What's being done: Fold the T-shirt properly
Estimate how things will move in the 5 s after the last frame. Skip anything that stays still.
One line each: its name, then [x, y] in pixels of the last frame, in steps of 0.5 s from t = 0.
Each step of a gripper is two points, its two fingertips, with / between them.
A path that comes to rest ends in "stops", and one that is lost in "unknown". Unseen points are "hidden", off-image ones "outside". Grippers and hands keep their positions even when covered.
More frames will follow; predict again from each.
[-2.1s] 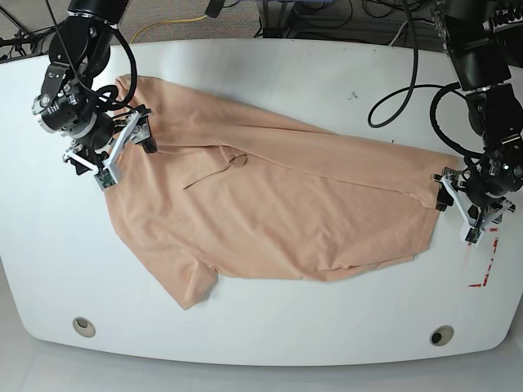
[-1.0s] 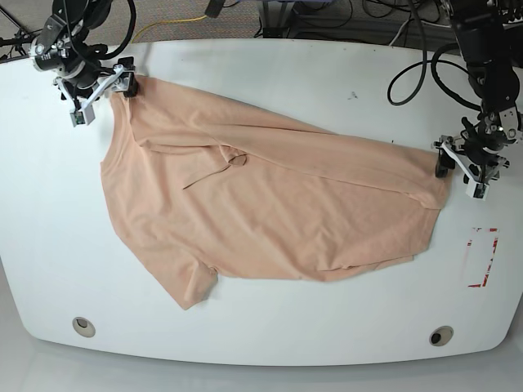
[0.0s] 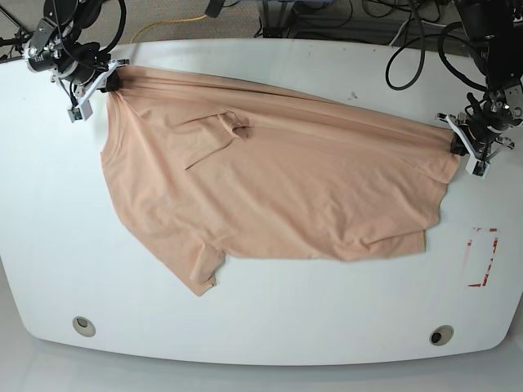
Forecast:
peach T-shirt: [263, 174] [269, 151] [276, 139] stops
robot's left gripper: [460, 160]/[458, 159] [473, 103]/[472, 103] [478, 87]/[460, 81] [493, 105]/[470, 97] [487, 136]/[463, 131] [487, 147]/[463, 142] [488, 155]/[464, 150] [488, 185]/[465, 185] [478, 218]/[452, 224] [454, 222]/[428, 227] [429, 232]/[428, 233]
robot's right gripper: [112, 89]/[110, 89] [106, 74]/[103, 74] [116, 72]/[82, 86] [153, 94]/[120, 109] [155, 141]/[122, 155] [133, 195]/[101, 200] [148, 202]/[118, 203] [161, 212]/[142, 212] [154, 211]/[153, 211] stops

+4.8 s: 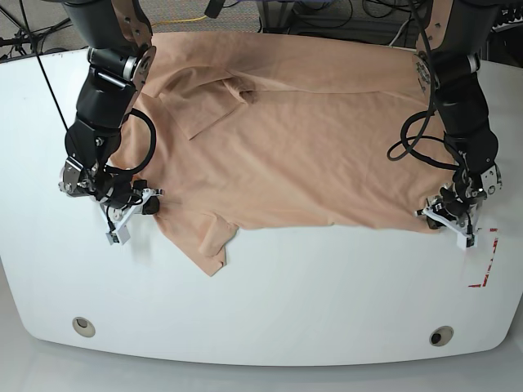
peach T-shirt: [276, 139] [274, 147] [272, 141] [273, 123] [274, 107] [274, 100] stops
robot's left gripper: [441, 229]/[432, 231] [441, 250]/[439, 250] [450, 243]/[449, 243] [446, 196]/[444, 196] [459, 168]/[458, 168] [468, 145]/[452, 140] [493, 157]/[465, 146] [496, 163]/[468, 153] [496, 161]/[467, 151] [491, 155]/[463, 146] [477, 150]/[449, 141]
robot's right gripper: [154, 211]/[153, 211] [144, 218]/[142, 218] [116, 215]/[114, 215] [116, 168]/[115, 169] [139, 120]/[137, 121] [139, 97]/[107, 106] [139, 129]/[106, 139] [177, 157]/[145, 168] [195, 163]/[166, 171] [198, 162]/[197, 162] [179, 151]/[178, 152]

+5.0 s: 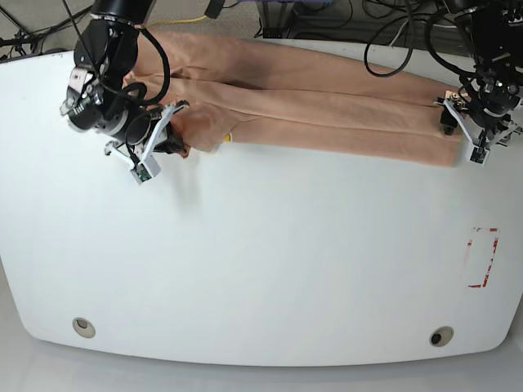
peach T-shirt: [275, 96] [275, 96] [278, 97] [279, 97] [279, 97] [279, 102] [278, 113] [277, 124] [276, 131] stops
robot's left gripper: [478, 149]/[451, 140] [457, 159]/[429, 149] [459, 157]/[432, 149] [461, 157]/[435, 149] [464, 156]/[437, 148] [463, 154]/[437, 146] [463, 154]/[437, 145] [455, 151]/[429, 142] [471, 158]/[440, 150] [475, 141]/[445, 136] [472, 131]/[442, 127]
robot's right gripper: [178, 155]/[177, 156] [179, 119]/[178, 120] [142, 110]/[141, 111] [129, 113]/[128, 114] [123, 114]/[93, 121] [178, 110]/[156, 118] [175, 90]/[168, 92] [148, 133]/[142, 134] [152, 151]/[146, 153] stops

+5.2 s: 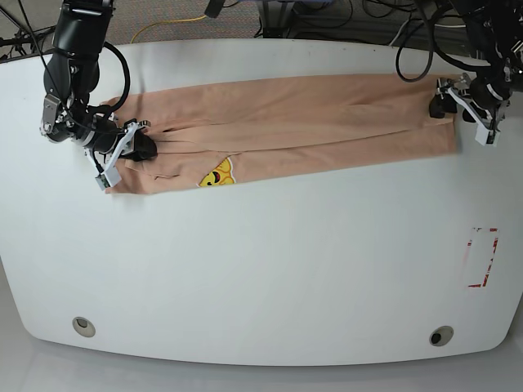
peach T-shirt: [276, 131] [276, 131] [275, 131] [242, 136] [231, 139] stops
robot's left gripper: [465, 127]/[436, 123] [449, 125]/[437, 124] [441, 136]/[438, 135] [336, 135]/[333, 133] [287, 155]/[284, 153] [289, 172]/[268, 153] [287, 182]/[264, 156] [341, 170]/[336, 166] [312, 141]/[308, 136] [270, 117]/[267, 111] [285, 177]/[279, 167]

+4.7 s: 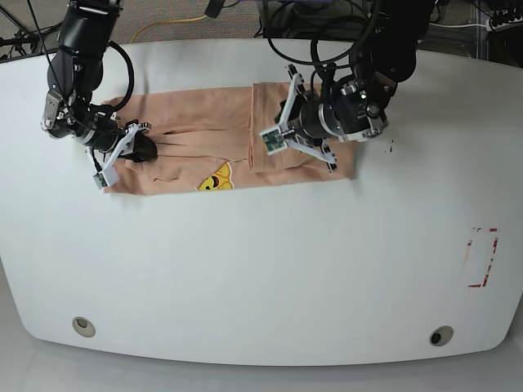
peach T-shirt: [231, 138] [228, 137] [219, 136] [217, 136] [217, 136] [218, 135] [209, 138] [203, 150] [218, 153] stops
robot's left gripper: [280, 135]/[277, 129] [283, 183]/[271, 165] [341, 144]/[335, 138] [340, 152]/[334, 146] [338, 151]/[332, 145] [339, 151]/[332, 145] [319, 152]/[313, 146] [291, 166]/[284, 160] [272, 161]/[266, 156] stops
robot's right gripper: [151, 154]/[145, 155] [149, 155]/[143, 156] [131, 174]/[101, 180] [90, 164]/[66, 157] [107, 148]/[87, 139] [138, 156]/[120, 150] [120, 147]/[118, 147] [141, 163]/[138, 165] [199, 167]/[196, 169] [231, 172]/[228, 174] [247, 154]/[211, 185]

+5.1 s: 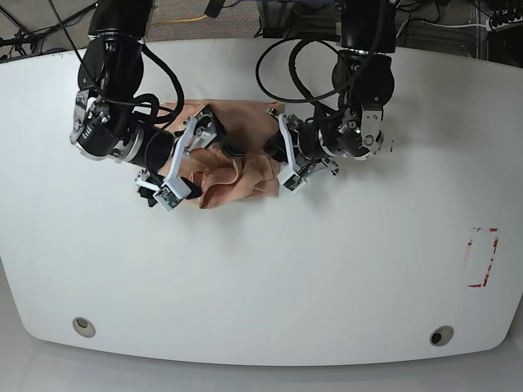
peach T-shirt: [221, 152] [221, 152] [221, 152] [223, 151] [224, 151] [224, 152] [224, 152] [224, 152] [222, 151] [224, 146] [274, 145]
robot's left gripper: [274, 161]/[268, 156] [301, 199]/[294, 194] [368, 195]/[361, 191] [388, 194]/[381, 190] [386, 188]/[379, 184] [386, 186]/[379, 181] [333, 170]/[326, 163] [272, 165]/[266, 157] [271, 144]/[265, 138] [290, 167]/[284, 161] [305, 215]/[300, 209]
robot's right gripper: [241, 157]/[203, 191] [214, 140]/[175, 166] [275, 100]/[242, 132] [258, 122]/[223, 154] [241, 148]/[206, 174] [310, 176]/[278, 199] [225, 186]/[192, 204] [169, 198]/[164, 200] [189, 193]/[183, 196] [180, 162]/[174, 165] [229, 137]/[223, 141]

